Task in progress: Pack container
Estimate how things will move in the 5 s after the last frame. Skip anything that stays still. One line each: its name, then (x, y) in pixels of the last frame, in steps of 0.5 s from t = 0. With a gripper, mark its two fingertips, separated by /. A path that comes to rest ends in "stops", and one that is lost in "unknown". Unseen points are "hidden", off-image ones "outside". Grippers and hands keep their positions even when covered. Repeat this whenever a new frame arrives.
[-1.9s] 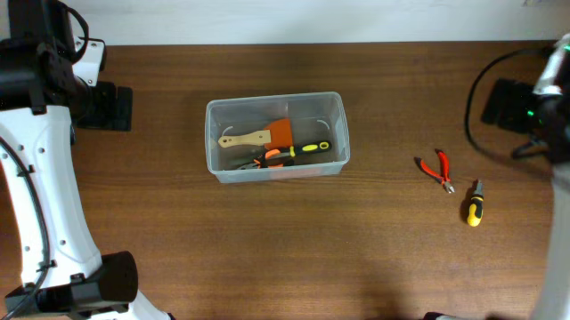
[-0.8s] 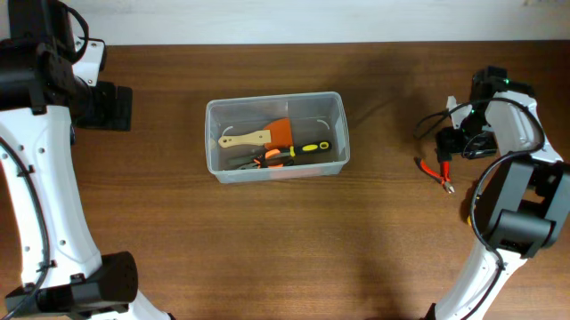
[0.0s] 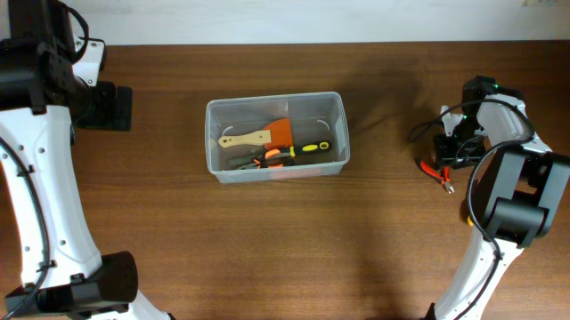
small red-handled pliers: (438, 172) (432, 165) (347, 131) (291, 119) (298, 129) (303, 133) stops
robot's right gripper: (437, 168)/(451, 167) (436, 158)/(437, 158) (369, 82)/(370, 82) (284, 112)/(284, 112) (296, 121)/(296, 121) (305, 139)/(322, 109) (431, 69)/(480, 57) (474, 155)/(514, 172) (455, 194)/(490, 209) (464, 205)/(475, 210) (464, 184)/(472, 187)

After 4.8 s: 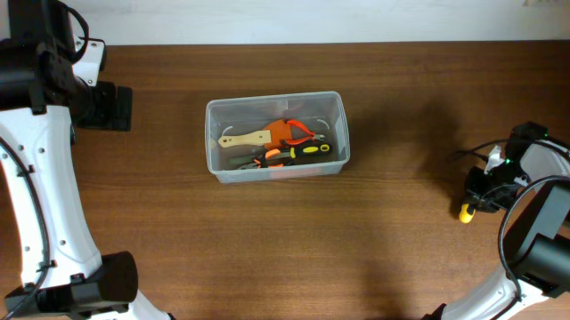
stubby yellow and black screwdriver: (471, 202) hidden hidden hidden (295, 157) stops
robot's left gripper: (64, 111)/(124, 116) (64, 111)/(124, 116) (64, 111)/(124, 116) (64, 111)/(124, 116) (64, 111)/(124, 115) (85, 88)/(142, 90) (104, 84)/(157, 86) stops
robot's right gripper: (462, 203)/(469, 207) (410, 117)/(417, 116) (289, 126)/(290, 121) (287, 161)/(285, 133) (325, 104)/(362, 71) (428, 92)/(437, 92) (423, 121)/(424, 121) (461, 80)/(503, 78) (512, 141)/outside (541, 123)/outside (457, 198)/(517, 204)

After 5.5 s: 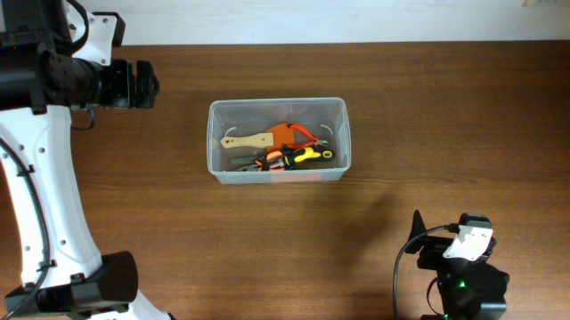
robot's left gripper: (105, 84)/(157, 86) (105, 84)/(157, 86) (105, 84)/(157, 86) (105, 84)/(157, 86) (85, 80)/(149, 87) (78, 135)/(146, 139) (135, 207)/(187, 210) (145, 214)/(193, 218) (138, 218)/(185, 214) stops
robot's right gripper: (418, 212)/(466, 217) (417, 216)/(463, 221) (411, 232)/(456, 237) (409, 236)/(453, 241) stops

